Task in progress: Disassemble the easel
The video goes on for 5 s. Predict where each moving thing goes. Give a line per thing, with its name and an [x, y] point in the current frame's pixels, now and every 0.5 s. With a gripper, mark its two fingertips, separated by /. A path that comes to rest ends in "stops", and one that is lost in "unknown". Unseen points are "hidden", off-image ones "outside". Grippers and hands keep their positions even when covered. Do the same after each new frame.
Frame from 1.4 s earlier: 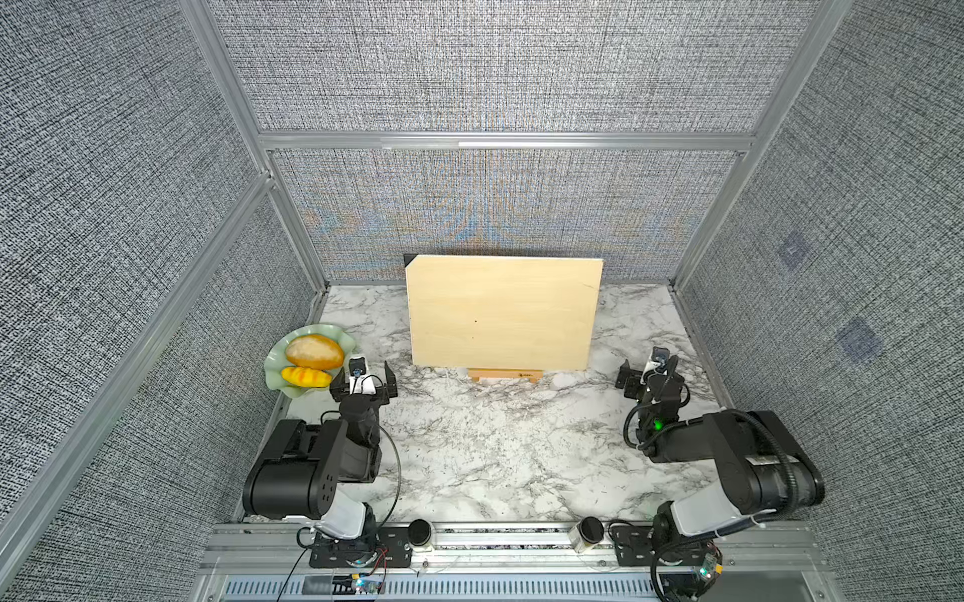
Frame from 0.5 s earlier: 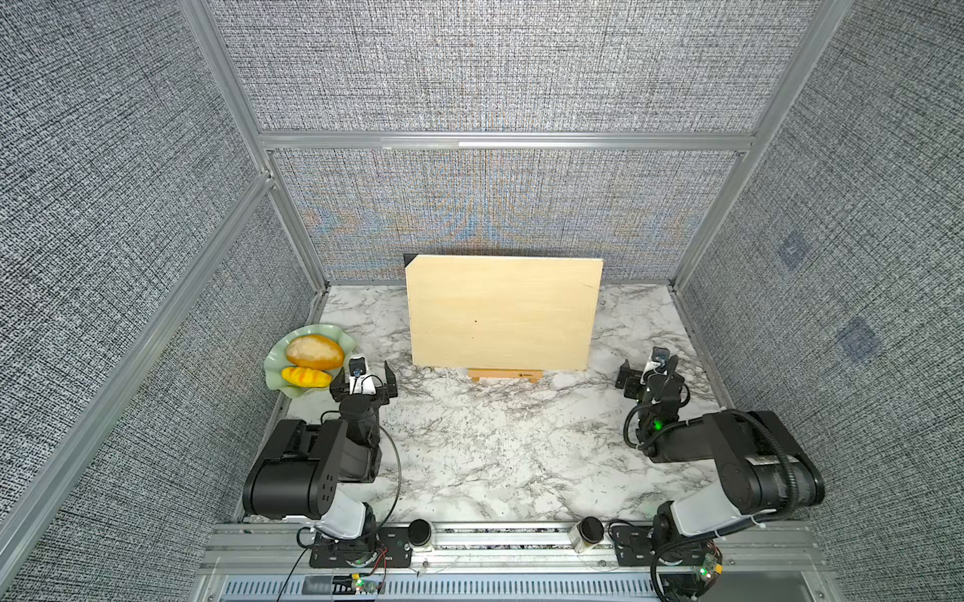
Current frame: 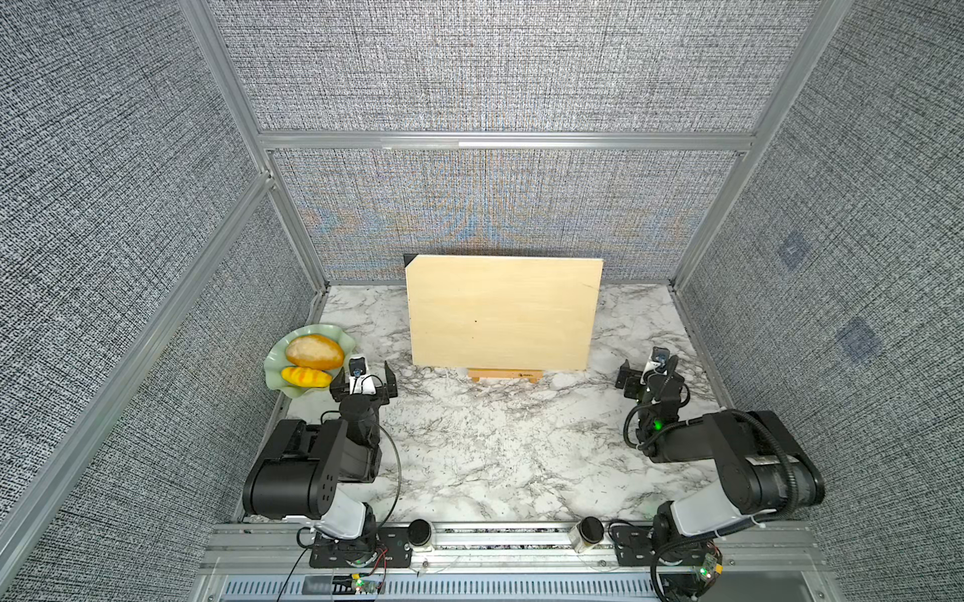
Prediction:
left gripper: [340, 366]/[387, 361] [337, 361]/[377, 354] [335, 355]/[366, 346] [332, 333]/[362, 327] [364, 312]/[386, 312] [388, 316]/[392, 320] [396, 319]/[398, 324] [395, 312]/[396, 316] [398, 312]/[399, 316] [401, 307]/[401, 312] [407, 309]/[407, 313]
right gripper: [625, 360]/[673, 358] [631, 358]/[679, 359] [637, 356]/[685, 359] [643, 344]/[687, 349] [615, 335]/[640, 335] [611, 328]/[619, 326] [608, 316]/[613, 315] [604, 313]/[608, 312] [593, 312]/[598, 310] [592, 309]/[598, 306] [584, 310]/[593, 307]

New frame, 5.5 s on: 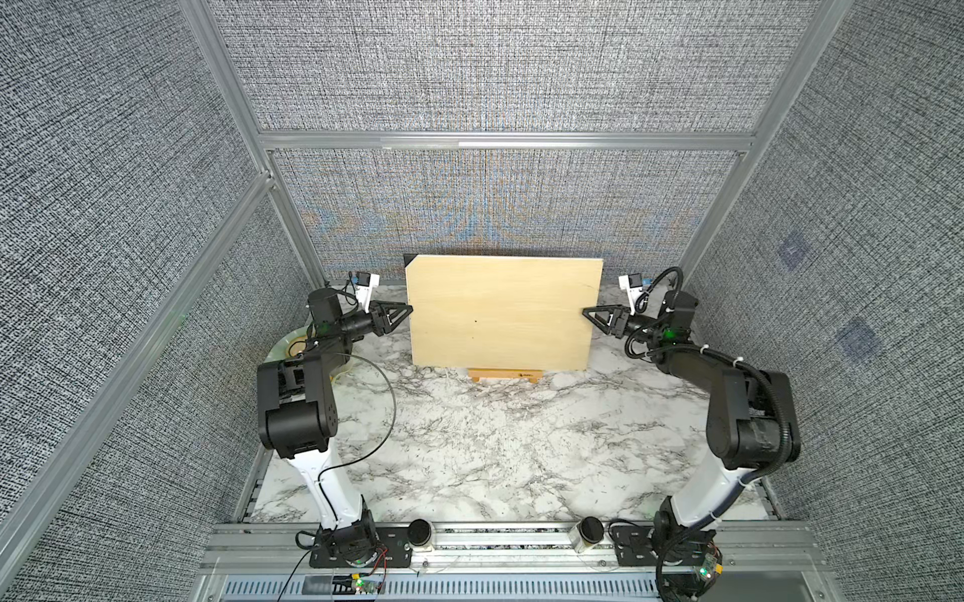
light wooden board: [502, 313] [502, 313] [500, 313] [499, 313] [503, 314] [503, 317] [501, 316] [501, 313] [502, 306] [504, 296] [518, 278]
left gripper: [413, 306]/[413, 310] [417, 307]/[416, 310] [417, 306]/[416, 309] [417, 306]/[416, 309] [417, 308]/[416, 311] [417, 309]/[416, 312] [416, 307]/[415, 310] [417, 305]/[415, 308] [416, 298]/[414, 301] [411, 286]/[409, 289] [415, 253]/[413, 256]
right gripper: [581, 312]/[592, 309] [580, 310]/[589, 309] [577, 311]/[586, 309] [574, 312]/[583, 310] [580, 311]/[589, 310] [579, 317]/[588, 314] [575, 318]/[584, 315] [574, 318]/[583, 315] [577, 312]/[587, 311] [582, 306]/[593, 303] [600, 302]/[610, 300]

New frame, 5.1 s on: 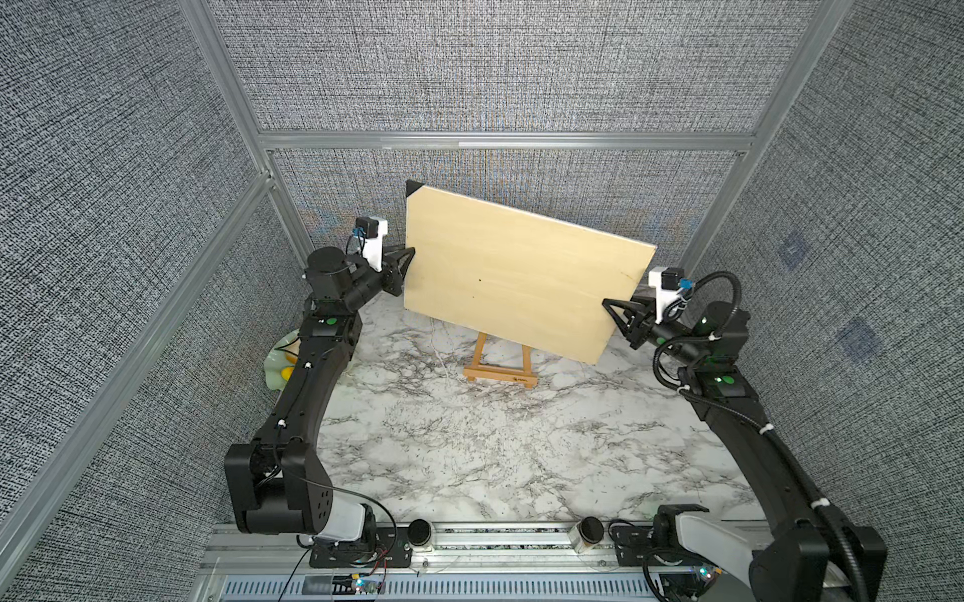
light wooden board: [520, 275] [541, 279] [554, 279] [566, 275] [565, 276] [561, 290] [558, 291] [559, 290] [553, 294] [559, 290] [592, 288]
left gripper: [416, 248]/[414, 251] [437, 230]/[435, 233] [446, 218]/[446, 221] [450, 215]/[450, 220] [455, 230]/[449, 223] [449, 253]/[442, 242] [447, 266]/[436, 253] [442, 273]/[434, 267] [436, 280]/[431, 275] [446, 272]/[440, 267] [490, 256]/[484, 250]
right gripper: [602, 301]/[613, 299] [617, 325]/[628, 323] [630, 328]/[640, 327] [639, 316]/[649, 316] [638, 315]/[648, 315] [633, 318]/[644, 318] [634, 317]/[644, 317] [636, 313]/[647, 313] [634, 313]/[644, 313] [641, 306]/[651, 306] [656, 305]/[666, 306]

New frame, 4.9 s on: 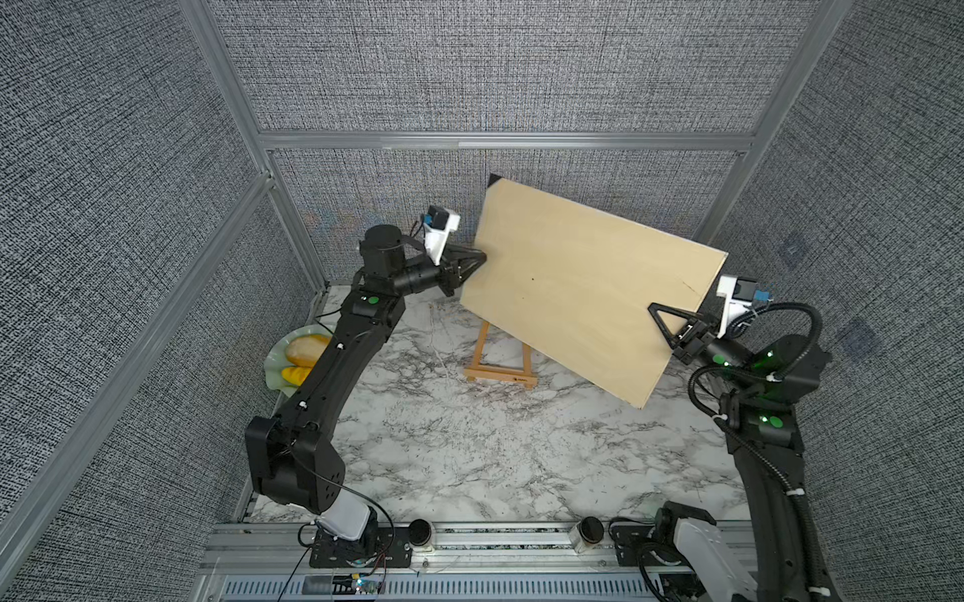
light wooden board: [586, 290] [617, 278] [587, 286] [537, 312] [508, 327] [490, 346] [470, 359] [461, 367] [457, 375] [455, 387] [450, 391]
small wooden easel: [502, 342] [547, 315] hidden hidden hidden [557, 307] stops
left gripper: [487, 256]/[480, 250] [503, 256]/[498, 251] [498, 264]/[491, 260] [464, 274]/[458, 270] [446, 279]/[440, 276] [434, 282]/[430, 279] [429, 283]/[424, 280] [427, 285]/[422, 281] [427, 291]/[421, 287] [430, 306]/[420, 300] [431, 309]/[419, 303]
right gripper: [649, 306]/[660, 306] [683, 304]/[692, 306] [665, 304]/[675, 306] [605, 304]/[616, 306] [570, 309]/[581, 309] [546, 322]/[555, 322] [523, 330]/[532, 330] [514, 335]/[523, 336] [510, 341]/[519, 343] [508, 352]/[517, 353] [504, 355]/[513, 356]

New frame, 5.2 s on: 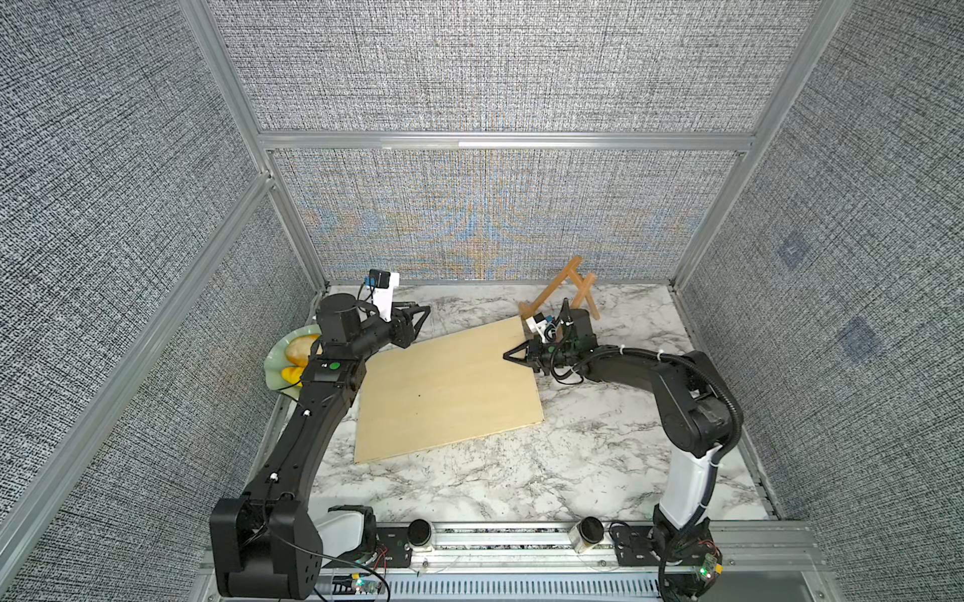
right gripper: [503, 355]/[512, 357] [505, 360]/[513, 362] [509, 370]/[516, 371] [526, 370]/[530, 376] [538, 363]/[544, 372] [574, 319]/[580, 330] [587, 289]/[590, 304] [582, 279]/[585, 294] [579, 278]/[582, 292] stops

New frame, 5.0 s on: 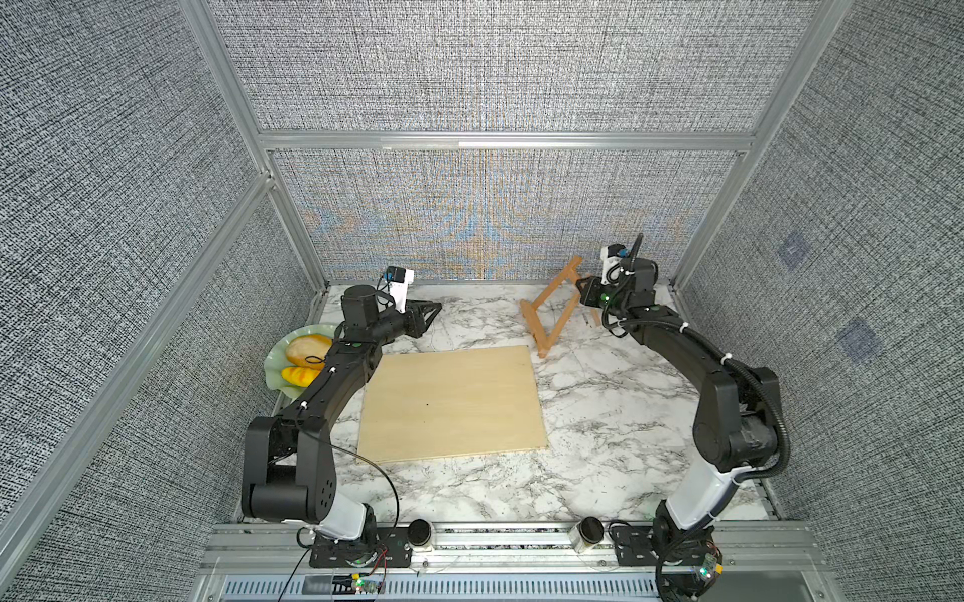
small wooden easel: [556, 307] [553, 303] [551, 281] [568, 324] [570, 358] [572, 382] [582, 386] [588, 384] [594, 383] stops
left gripper: [441, 306]/[432, 301] [452, 307]/[443, 303] [452, 306]/[443, 303] [453, 306]/[444, 302] [470, 307]/[462, 302] [495, 307]/[489, 301] [500, 307]/[494, 301] stops
right gripper: [575, 281]/[578, 286] [572, 278]/[575, 283] [580, 257]/[583, 260] [600, 293]/[602, 297] [598, 320]/[601, 324] [597, 338]/[598, 341] [611, 340]/[612, 345] [619, 341]/[621, 346] [625, 343]/[628, 347] stops

